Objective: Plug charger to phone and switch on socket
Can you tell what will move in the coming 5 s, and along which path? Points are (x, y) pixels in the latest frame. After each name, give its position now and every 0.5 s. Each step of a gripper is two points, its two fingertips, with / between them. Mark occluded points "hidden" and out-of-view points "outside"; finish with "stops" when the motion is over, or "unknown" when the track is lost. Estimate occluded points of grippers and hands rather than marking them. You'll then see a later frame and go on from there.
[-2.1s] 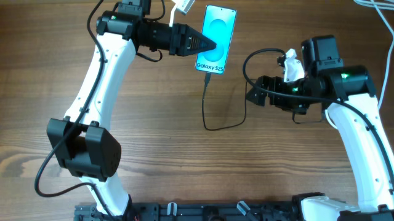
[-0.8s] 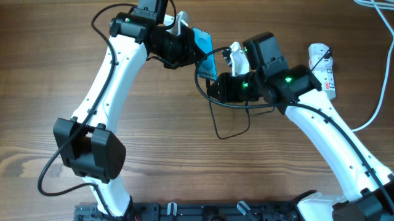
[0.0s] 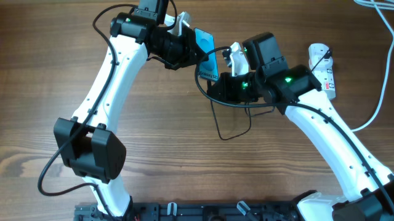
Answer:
blue Galaxy S25 phone: (206, 55) (206, 54) (204, 54) (205, 55) (219, 56) (219, 52) (205, 62) (208, 71) (210, 81) (212, 87) (212, 89)
robot's left gripper: (207, 59)/(207, 59) (207, 60)/(207, 60) (206, 60)/(206, 60) (203, 60)/(203, 60) (217, 61)/(217, 61) (217, 58)/(217, 58) (205, 66)/(205, 66) (205, 81)/(205, 81) (215, 90)/(215, 90) (212, 89)/(214, 89) (206, 93)/(214, 91)
robot's right gripper: (209, 92)/(210, 92) (207, 93)/(208, 93) (205, 92)/(208, 92) (212, 102)/(238, 101) (258, 101)/(285, 108) (255, 99)/(281, 107) (255, 99)/(281, 107) (255, 99)/(281, 107) (255, 99)/(281, 107) (254, 101)/(281, 110) (254, 102)/(281, 110)

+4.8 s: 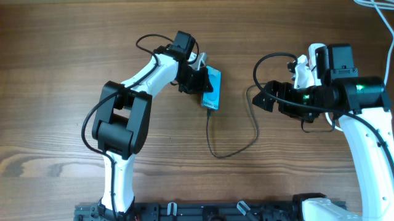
robot's left gripper: (209, 91)/(213, 91) (201, 96)/(215, 94) (141, 64)/(171, 55) (117, 59)/(151, 48) stops
robot's right gripper: (254, 101)/(281, 110) (255, 108)/(282, 115) (288, 78)/(321, 92) (359, 65)/(381, 89) (338, 67)/(359, 87) (332, 69)/(352, 89) (332, 70)/(351, 90) (329, 70)/(348, 91) (334, 73)/(356, 96) (311, 88)/(338, 109) (273, 107)/(302, 121)

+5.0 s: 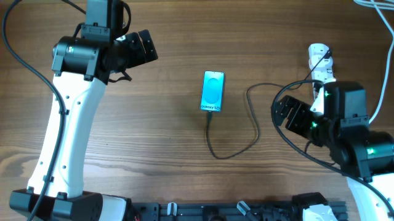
robot's left gripper: (117, 59)/(150, 48) (117, 59)/(150, 48) (117, 59)/(150, 48) (117, 59)/(150, 48) (117, 59)/(150, 48) (117, 59)/(150, 48) (117, 59)/(150, 48) (117, 59)/(150, 48) (116, 70)/(150, 60) (127, 97)/(159, 106) (117, 111)/(147, 113)
robot's right gripper: (273, 107)/(302, 121) (272, 109)/(300, 126) (286, 110)/(326, 101) (267, 121)/(300, 109) (276, 116)/(309, 110) stops

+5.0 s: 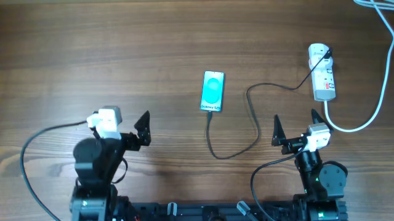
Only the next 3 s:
robot's left gripper: (117, 111)/(147, 113) (111, 117)/(140, 116) (102, 119)/(134, 116) stops

